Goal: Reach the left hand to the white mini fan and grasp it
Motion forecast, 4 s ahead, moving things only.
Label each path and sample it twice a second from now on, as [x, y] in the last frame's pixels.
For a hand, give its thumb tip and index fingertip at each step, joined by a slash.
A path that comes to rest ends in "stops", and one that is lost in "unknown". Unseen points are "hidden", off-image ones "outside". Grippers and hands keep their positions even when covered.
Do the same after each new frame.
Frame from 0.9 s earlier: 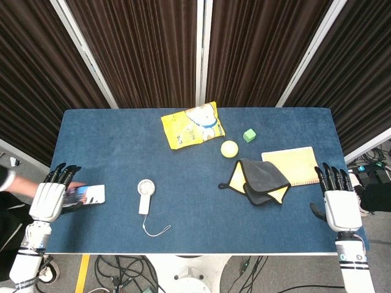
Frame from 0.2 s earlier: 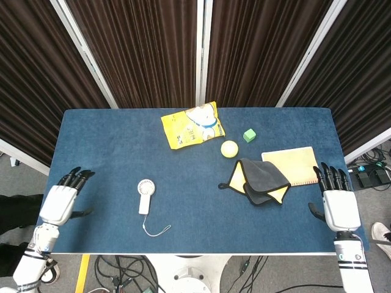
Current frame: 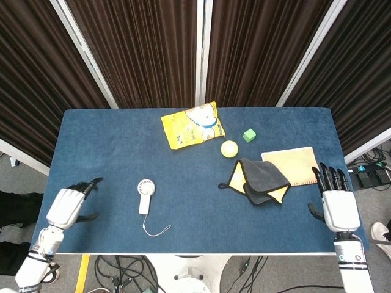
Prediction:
left robot hand: [98, 214]/[103, 178] [119, 223]/[130, 199] [129, 223]/[141, 200] [131, 220]/[144, 198] [134, 219]/[146, 197] [133, 219]/[146, 197] [133, 219]/[145, 197] [134, 220]/[147, 198] [134, 217]/[144, 195]

